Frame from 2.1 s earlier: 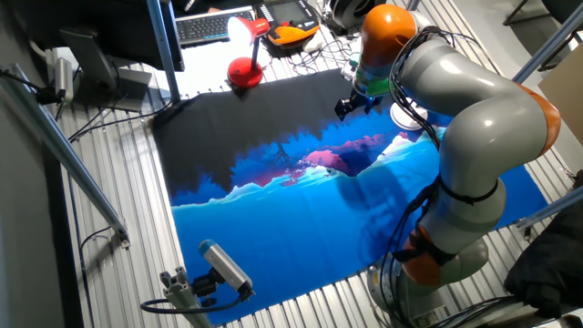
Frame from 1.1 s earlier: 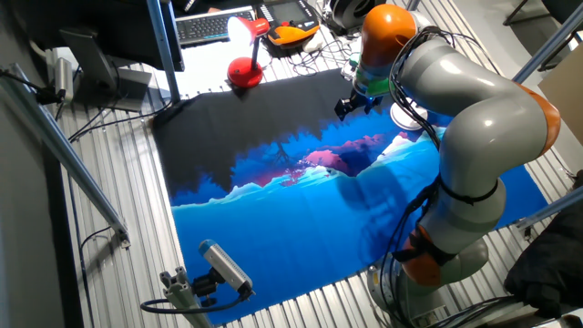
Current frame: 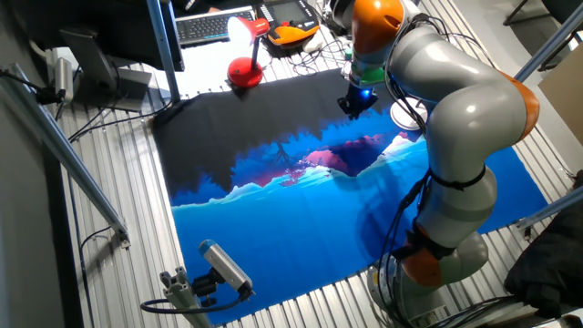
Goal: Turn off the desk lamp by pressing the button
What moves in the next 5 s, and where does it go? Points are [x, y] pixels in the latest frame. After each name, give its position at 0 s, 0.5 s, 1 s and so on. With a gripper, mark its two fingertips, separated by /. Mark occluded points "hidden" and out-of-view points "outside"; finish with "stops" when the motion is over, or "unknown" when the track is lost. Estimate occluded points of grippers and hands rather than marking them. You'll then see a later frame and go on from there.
black two-finger robot gripper: [352, 118]/[356, 118] [353, 119]/[355, 118] [353, 119]/[355, 118] [353, 119]/[355, 118] [353, 119]/[355, 118] [353, 119]/[355, 118] [356, 119]/[358, 118] [361, 118]/[363, 117] [371, 117]/[374, 116] [383, 117]/[386, 116] [388, 116]/[391, 115]

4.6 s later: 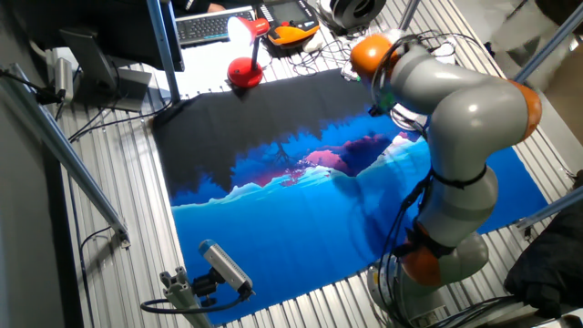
black two-finger robot gripper: [385, 117]/[388, 116] [389, 115]/[392, 114] [392, 114]/[395, 113] [396, 113]/[399, 112] [400, 115]/[403, 115] [405, 118]/[407, 117] [407, 119]/[410, 118] stops

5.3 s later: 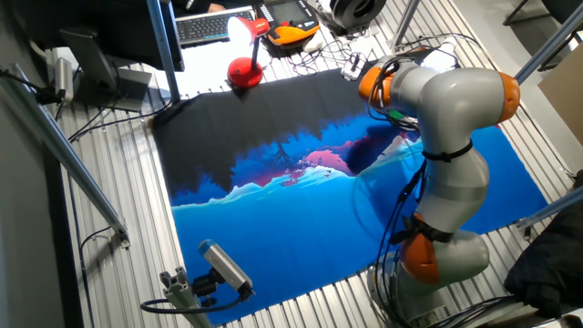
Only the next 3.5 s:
black two-finger robot gripper: [409, 119]/[412, 118] [409, 120]/[411, 119] [408, 121]/[411, 120] [404, 119]/[407, 118] [396, 123]/[399, 122] [384, 129]/[387, 128] [376, 135]/[379, 134] [376, 135]/[379, 135]

